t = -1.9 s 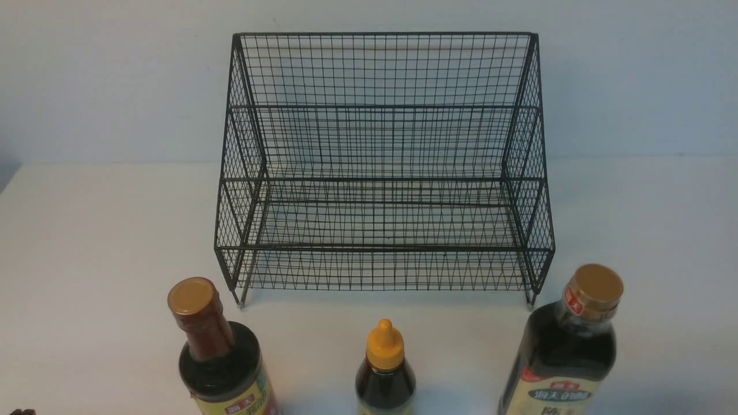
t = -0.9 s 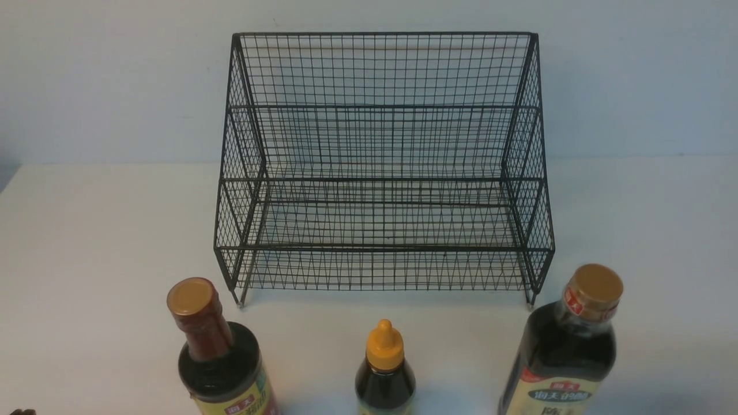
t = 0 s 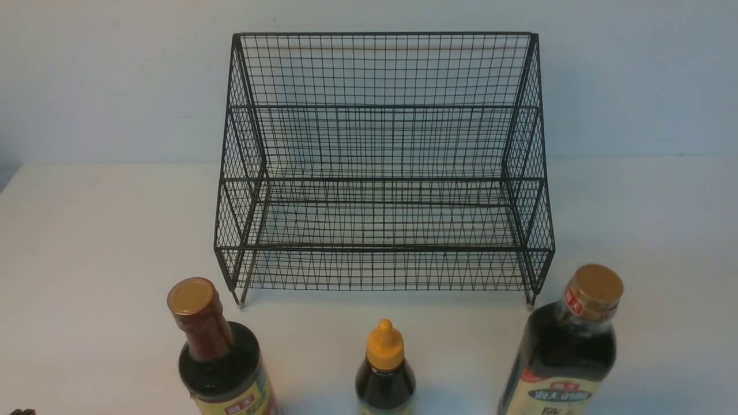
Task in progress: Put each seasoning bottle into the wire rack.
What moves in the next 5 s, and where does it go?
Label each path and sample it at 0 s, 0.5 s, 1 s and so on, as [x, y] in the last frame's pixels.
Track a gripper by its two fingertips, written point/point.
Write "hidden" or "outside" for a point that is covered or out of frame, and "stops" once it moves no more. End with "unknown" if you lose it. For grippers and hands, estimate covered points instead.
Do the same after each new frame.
vinegar bottle with cream label: [563, 354] [563, 354] [562, 354] [569, 287] [554, 192] [521, 146] [519, 186] stops
robot's right gripper: outside [621, 319]/[667, 278] [569, 325]/[606, 289] [596, 317]/[614, 287] [589, 100]/[613, 71] [515, 73]/[537, 54] [515, 129]/[536, 113] [527, 132]/[554, 119] [589, 101]/[638, 70] outside outside

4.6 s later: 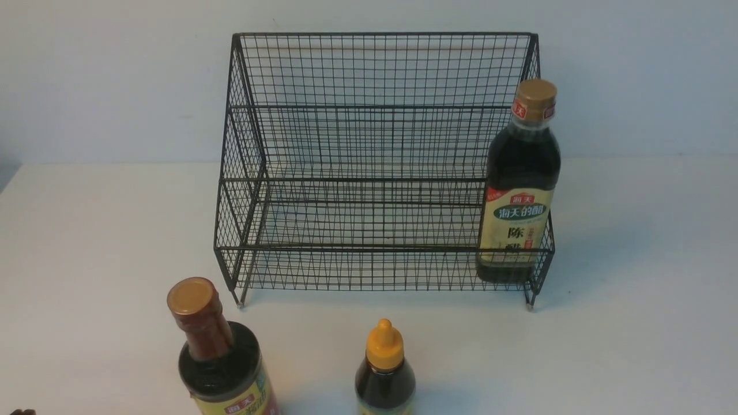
soy sauce bottle with red and yellow label: [221, 361] [221, 361] [221, 361] [221, 361] [221, 361] [221, 361] [221, 291] [221, 222] [234, 177] [264, 170] [273, 189]
robot's left gripper: outside outside [61, 414]/[61, 414] [59, 392]/[59, 392] [5, 329]/[19, 339] [110, 252]/[175, 288] [171, 258]/[221, 277] [199, 238]/[221, 252] [198, 23]/[221, 33] [247, 54]/[265, 63] [264, 107]/[278, 120]

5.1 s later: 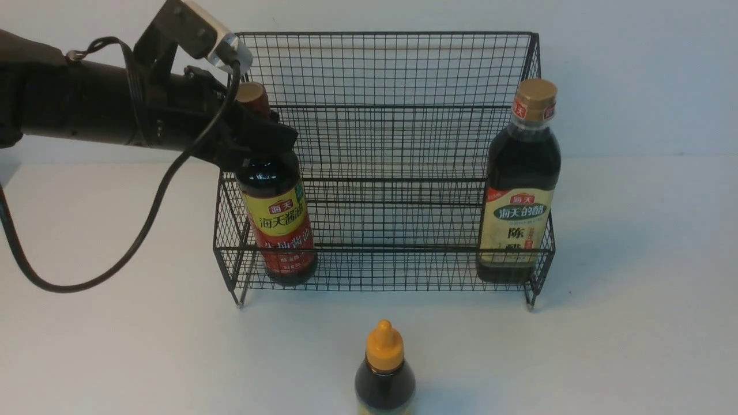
robot's left gripper: [265, 108]/[279, 120] [260, 108]/[275, 119] [261, 107]/[284, 123] [237, 88]/[273, 109] [124, 46]/[163, 62] [137, 71]/[137, 71] [139, 76]/[139, 76] [140, 101]/[140, 101] [81, 137]/[81, 137] outside outside

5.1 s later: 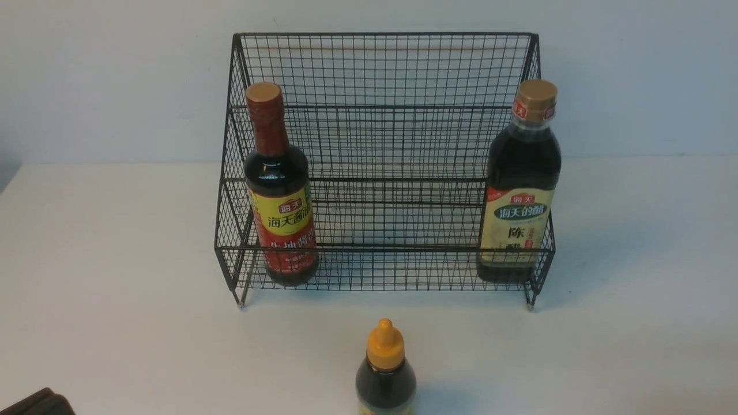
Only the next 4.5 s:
robot's left gripper: outside outside [20, 401]/[20, 401] outside outside outside stops

